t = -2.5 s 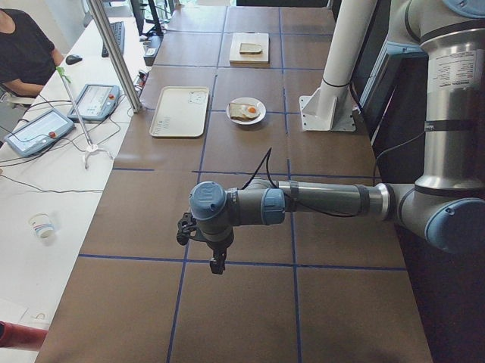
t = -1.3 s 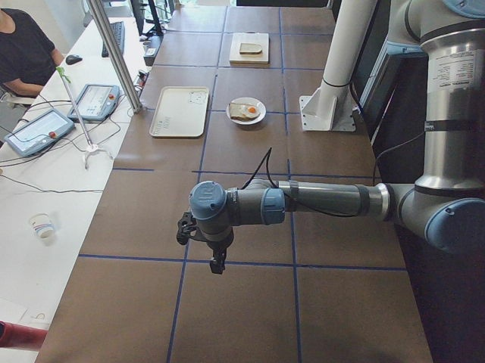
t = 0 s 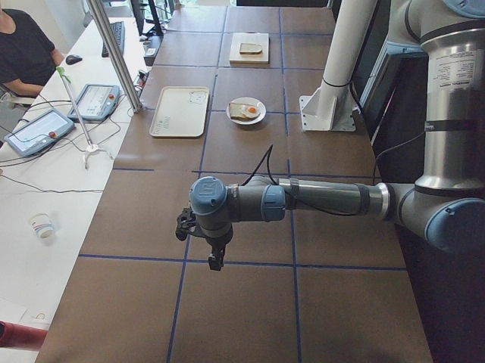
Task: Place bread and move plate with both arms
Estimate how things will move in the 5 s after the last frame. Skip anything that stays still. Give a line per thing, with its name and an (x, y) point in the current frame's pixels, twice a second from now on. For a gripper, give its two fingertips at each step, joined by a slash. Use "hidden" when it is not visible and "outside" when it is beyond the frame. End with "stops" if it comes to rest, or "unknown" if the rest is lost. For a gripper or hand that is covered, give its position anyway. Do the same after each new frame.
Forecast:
robot's right gripper: (240, 3)/outside (242, 17)/(243, 13) (246, 33)/(248, 28) (251, 44)/(252, 38) (252, 47)/(252, 40) (252, 47)/(253, 41) (252, 48)/(253, 42) (252, 49)/(253, 43) (252, 50)/(253, 45) stops

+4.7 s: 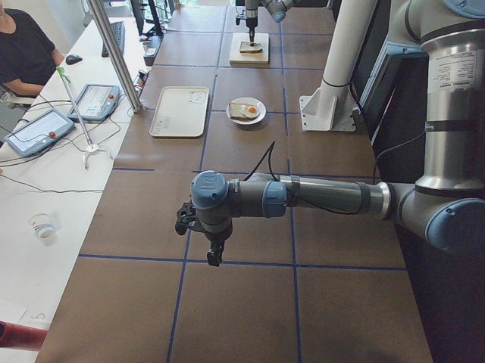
plain bread slice: (251, 47) (250, 47) (248, 46) (243, 47) (240, 64) (238, 80) (242, 94) (243, 100) (243, 106) stops
robot's right gripper: (253, 48)/(253, 47) (252, 47)/(252, 47) (250, 43)/(250, 42) (243, 41)/(243, 41) (235, 55)/(235, 55) (241, 77)/(241, 77) (245, 91)/(245, 91) (246, 97)/(246, 97) (246, 102)/(246, 102) (248, 104)/(248, 104) (246, 98)/(245, 100)

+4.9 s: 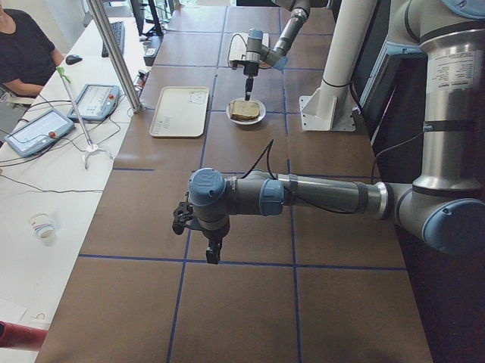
robot's left gripper: (217, 259)/(223, 231) (211, 250)/(216, 224) (196, 216)/(201, 192) (200, 185)/(200, 163) (207, 165)/(204, 144) (220, 145)/(216, 127) (235, 130)/(232, 120) (244, 127)/(241, 118) (245, 129)/(243, 121) (248, 128)/(246, 121) (251, 125)/(249, 119)
robot's right gripper: (248, 101)/(247, 102) (236, 86)/(236, 88) (216, 66)/(218, 66) (215, 52)/(215, 48) (225, 33)/(223, 26) (235, 17)/(232, 11) (240, 14)/(238, 9) stops

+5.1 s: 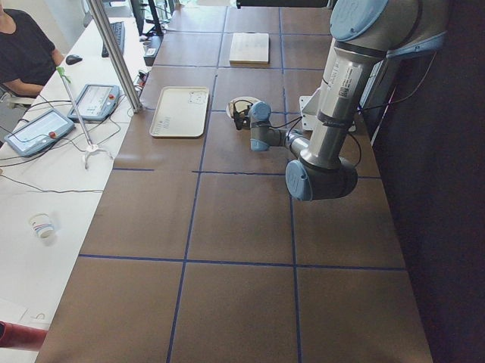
plain bread slice: (245, 109) (243, 107) (236, 101) (220, 97) (201, 98) (181, 99) (179, 102) stops
white round plate: (246, 110) (244, 109) (237, 104) (222, 101) (202, 102) (183, 104) (181, 106) stops
bread slice with fried egg: (244, 111) (243, 110) (236, 104) (220, 101) (200, 102) (180, 104) (178, 107) stops
robot's left gripper: (251, 124)/(250, 119) (251, 120)/(251, 118) (244, 110)/(244, 110) (231, 100)/(231, 99) (211, 97)/(210, 97) (195, 107)/(194, 106) (192, 111)/(192, 110) (196, 117)/(188, 104) (195, 125)/(186, 108) (190, 141)/(186, 124) (186, 180)/(190, 163)

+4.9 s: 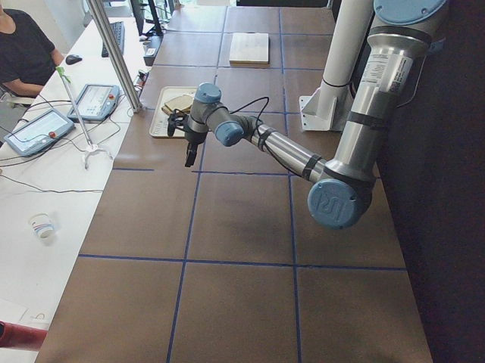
robot's left gripper: (188, 168)/(190, 151) (184, 221)/(194, 201) (198, 270)/(208, 243) (210, 270)/(217, 242) (210, 268)/(217, 240) (213, 271)/(220, 243) stops
robot's right gripper: (239, 7)/(239, 2) (240, 7)/(239, 2) (240, 6)/(240, 1) (242, 3)/outside (244, 0)/outside (249, 1)/outside stops

